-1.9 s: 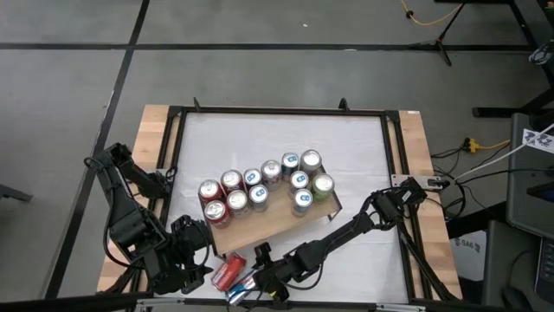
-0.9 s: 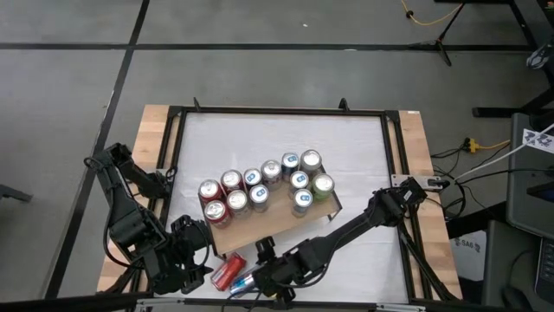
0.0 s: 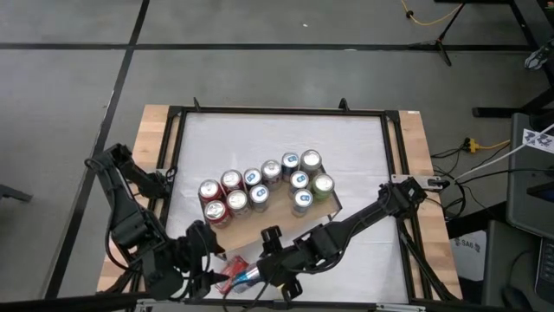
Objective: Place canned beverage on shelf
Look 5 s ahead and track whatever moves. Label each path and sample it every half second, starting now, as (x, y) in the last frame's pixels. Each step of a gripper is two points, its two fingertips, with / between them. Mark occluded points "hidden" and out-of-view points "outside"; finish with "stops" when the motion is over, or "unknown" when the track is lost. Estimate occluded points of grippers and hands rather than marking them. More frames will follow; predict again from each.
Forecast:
slim blue and silver can: (248, 276) (246, 271) (242, 250) (246, 248) (246, 251) (246, 251) (246, 251) (247, 249) (259, 230) (268, 225) (276, 225)
red soda can: (231, 274) (234, 277) (238, 282) stops
robot's left gripper: (226, 252)/(229, 277) (223, 254)/(225, 279) (242, 236)/(248, 261) (247, 230)/(254, 254) (248, 237)/(253, 262) (249, 242)/(253, 259) (249, 243)/(253, 258) (250, 241)/(254, 256) (262, 214)/(270, 228) (276, 217)/(287, 229) (278, 211)/(290, 221)
robot's right gripper: (267, 276)/(261, 258) (266, 269)/(260, 251) (259, 250)/(255, 231) (256, 254)/(252, 235) (251, 257)/(247, 237) (251, 257)/(247, 237) (252, 257)/(248, 237) (260, 261)/(253, 231) (286, 238)/(281, 204) (304, 231)/(296, 199) (301, 232)/(294, 200)

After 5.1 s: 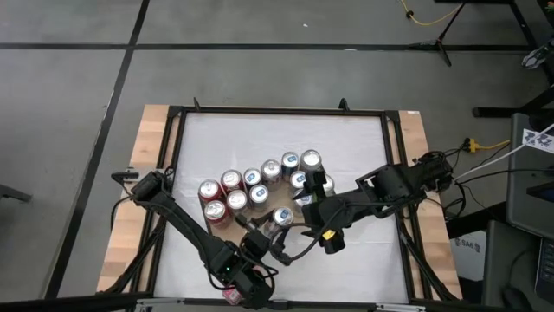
robot's left gripper: (279, 209)/(291, 219) (278, 213)/(290, 224) (277, 210)/(290, 222) (280, 207)/(293, 218) (280, 207)/(293, 218) (280, 210)/(292, 221) (279, 211)/(292, 222) (280, 211)/(292, 223) (280, 211)/(292, 223) (280, 212)/(293, 224) (279, 216)/(295, 234)
robot's right gripper: (301, 232)/(294, 201) (301, 233)/(294, 201) (302, 235)/(294, 204) (301, 236)/(292, 204) (297, 233)/(290, 201) (287, 232)/(279, 202) (286, 234)/(278, 205) (283, 230)/(278, 211) stops

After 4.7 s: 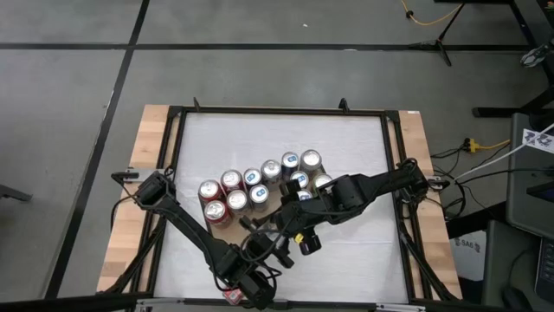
robot's left gripper: (279, 211)/(295, 226) (277, 220)/(292, 239) (270, 230)/(284, 251) (263, 245)/(274, 269) (268, 239)/(277, 262) (271, 236)/(279, 259) (272, 232)/(280, 255) stops
robot's right gripper: (283, 228)/(278, 212) (284, 229)/(279, 213) (284, 229)/(279, 213) (283, 228)/(278, 212) (278, 224)/(275, 208) (278, 224)/(275, 208) (278, 225)/(274, 207) (278, 227)/(274, 206) (277, 227)/(273, 206) (274, 225)/(271, 204) (274, 227)/(269, 202)

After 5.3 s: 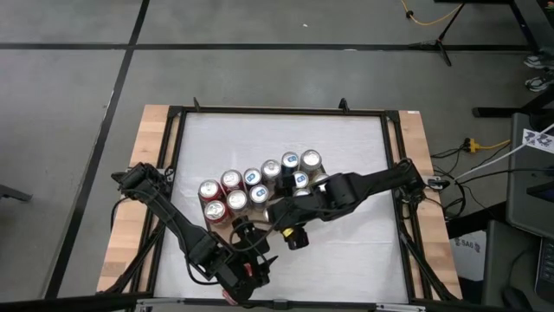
robot's left gripper: (269, 232)/(277, 255) (272, 243)/(279, 266) (277, 238)/(284, 255) (279, 235)/(284, 247) (279, 231)/(284, 242) (268, 231)/(273, 243) (270, 238)/(275, 250) (269, 231)/(274, 243) (265, 231)/(268, 243) (265, 233)/(269, 245) (259, 227)/(263, 239)
robot's right gripper: (275, 228)/(270, 201) (286, 222)/(281, 194) (289, 223)/(284, 195) (286, 230)/(280, 202) (287, 238)/(279, 211) (290, 244)/(281, 218) (284, 234)/(277, 207) (285, 242)/(276, 215) (290, 240)/(281, 213) (278, 234)/(270, 207) (281, 242)/(272, 215)

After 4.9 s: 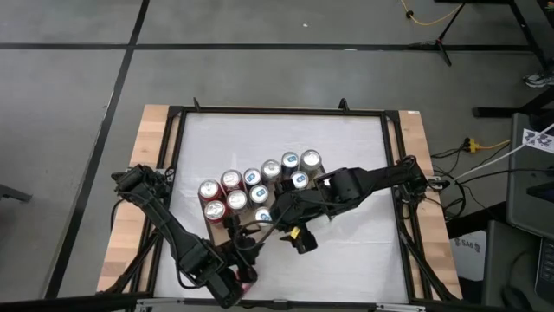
robot's right gripper: (281, 242)/(272, 215) (287, 242)/(277, 215) (282, 230)/(275, 202) (278, 235)/(271, 208) (289, 242)/(279, 216) (286, 230)/(278, 203) (279, 231)/(272, 204) (284, 240)/(274, 213) (287, 238)/(278, 211) (279, 233)/(272, 206) (283, 242)/(274, 215)

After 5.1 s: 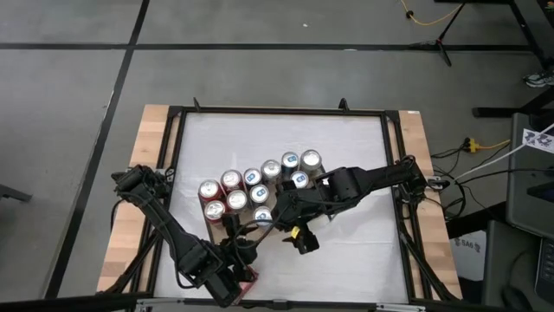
robot's left gripper: (258, 227)/(261, 238) (257, 230)/(259, 242) (252, 252)/(254, 266) (231, 238)/(232, 254) (233, 237)/(233, 253) (231, 250)/(228, 271) (222, 258)/(223, 287) (216, 289)/(229, 309) (228, 283)/(246, 299) (229, 275)/(248, 291) (231, 275)/(249, 290)
robot's right gripper: (284, 242)/(274, 215) (284, 238)/(276, 211) (290, 234)/(282, 205) (286, 261)/(274, 229) (288, 266)/(275, 235) (288, 266)/(275, 235) (288, 266)/(275, 235) (288, 266)/(275, 235) (288, 267)/(275, 236) stops

